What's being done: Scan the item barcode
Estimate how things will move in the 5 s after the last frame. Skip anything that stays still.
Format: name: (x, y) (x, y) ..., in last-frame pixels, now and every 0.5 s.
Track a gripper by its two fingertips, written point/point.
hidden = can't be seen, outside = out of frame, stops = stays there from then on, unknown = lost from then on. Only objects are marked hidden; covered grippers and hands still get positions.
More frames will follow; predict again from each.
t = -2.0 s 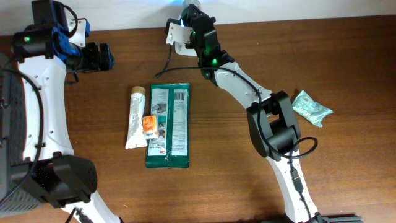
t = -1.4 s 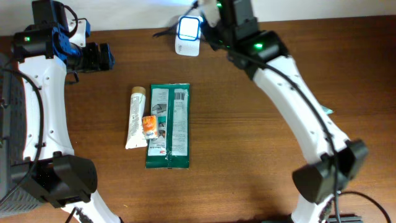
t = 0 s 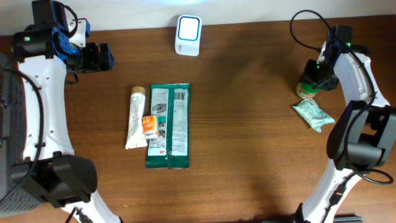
large flat green and white packet: (168, 126) (168, 126) (168, 126) (168, 126) (167, 126) (166, 126) (177, 126) (190, 117) (202, 88) (216, 44) (219, 33)
robot's left gripper: (80, 65)/(112, 61) (80, 65)/(112, 61) (80, 65)/(112, 61) (141, 84)/(141, 84) (159, 112)/(159, 112) (159, 112)/(159, 112) (159, 112)/(159, 112) (146, 96)/(149, 96) (125, 95)/(148, 90) (113, 91)/(138, 84) (113, 91)/(138, 84)
robot's right gripper: (304, 80)/(316, 85) (293, 80)/(319, 90) (217, 87)/(242, 89) (193, 108)/(212, 111) (192, 110)/(211, 114) (168, 136)/(181, 140) (170, 128)/(173, 129) (209, 122)/(209, 122) (210, 93)/(210, 93) (219, 21)/(219, 21) (227, 31)/(227, 31)

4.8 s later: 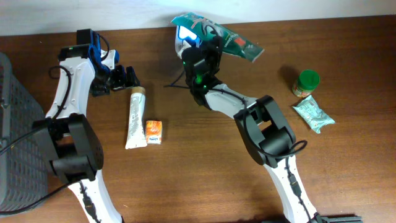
large flat green and white packet: (218, 37) (220, 28) (222, 22) hidden hidden (322, 108) stops
small orange pack: (153, 132) (153, 132) (153, 132) (153, 132) (153, 132) (153, 132) (153, 132) (155, 132) (173, 127) (191, 121) (194, 103)
robot's right gripper: (220, 38)/(220, 38) (228, 30)/(228, 30) (225, 23)/(225, 23) (277, 36)/(278, 36) (332, 86)/(333, 86) (318, 81)/(331, 90) (177, 94)/(190, 94) (156, 122)/(163, 123) (186, 114)/(192, 111) (195, 124)/(202, 123) (197, 123)/(197, 123)

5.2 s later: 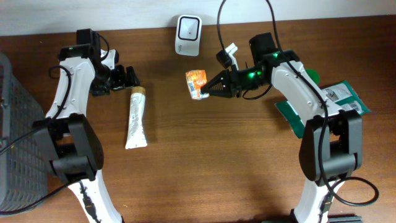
small orange pack: (197, 84) (215, 79) (217, 63) (205, 43) (193, 24) (185, 17) (270, 76) (286, 86) (302, 96) (312, 102) (312, 102)
robot's left gripper: (113, 91)/(138, 84) (113, 91)/(138, 84) (113, 91)/(138, 84) (113, 91)/(138, 84) (113, 91)/(138, 84) (113, 91)/(138, 84) (113, 91)/(138, 84) (113, 91)/(138, 84) (113, 91)/(138, 84) (112, 87)/(137, 80) (67, 67)/(94, 55)
robot's right gripper: (202, 92)/(202, 92) (220, 87)/(220, 87) (224, 66)/(224, 66) (194, 13)/(194, 13) (193, 24)/(193, 24) (198, 27)/(198, 27) (274, 79)/(274, 79) (306, 98)/(319, 107) (250, 85)/(267, 91) (177, 98)/(194, 100) (134, 126)/(151, 125)

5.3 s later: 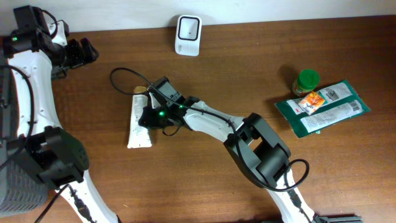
white tube with gold cap: (140, 118) (159, 115) (186, 110) (207, 107) (206, 108) (206, 108) (207, 108) (207, 108) (207, 107) (211, 100) (212, 79)
robot's left gripper: (71, 66)/(97, 55) (77, 72)/(102, 61) (94, 73)/(119, 65) (114, 74)/(140, 66) stops
robot's right gripper: (140, 123)/(143, 123) (135, 122)/(140, 122) (176, 116)/(177, 116) (207, 110)/(207, 110) (199, 115)/(208, 115) (199, 125)/(211, 126) (203, 115)/(214, 116) (203, 114)/(213, 116) (204, 115)/(205, 115) (209, 94)/(209, 94) (214, 90)/(214, 90)

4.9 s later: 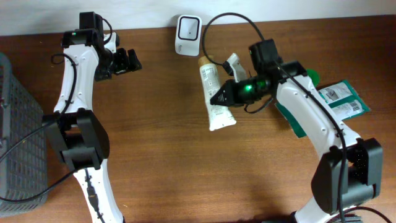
white tube with gold cap: (215, 94) (199, 20) (200, 27) (200, 28) (225, 44) (287, 79) (284, 90) (284, 100) (284, 104) stops
robot's right gripper: (213, 101)/(213, 101) (204, 32)/(204, 32) (208, 32)/(208, 32) (207, 35)/(207, 35) (240, 46)/(240, 46) (285, 84)/(285, 84) (275, 102)/(276, 102) (281, 107)/(284, 107) (281, 74)/(301, 74) (308, 106)/(354, 102) (306, 90)/(351, 85)

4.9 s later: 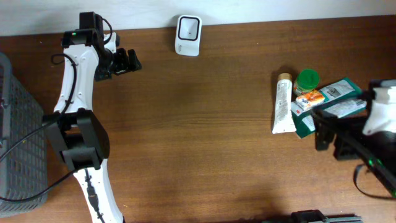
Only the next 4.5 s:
robot's left gripper: (115, 74)/(140, 67) (115, 75)/(140, 67) (115, 75)/(140, 67) (115, 75)/(140, 67) (114, 48)/(144, 43) (81, 75)/(119, 71) (89, 133)/(125, 131) (96, 144)/(130, 142) stops
robot's right gripper: (313, 106)/(360, 101) (278, 127)/(312, 123) (272, 135)/(304, 130) stops

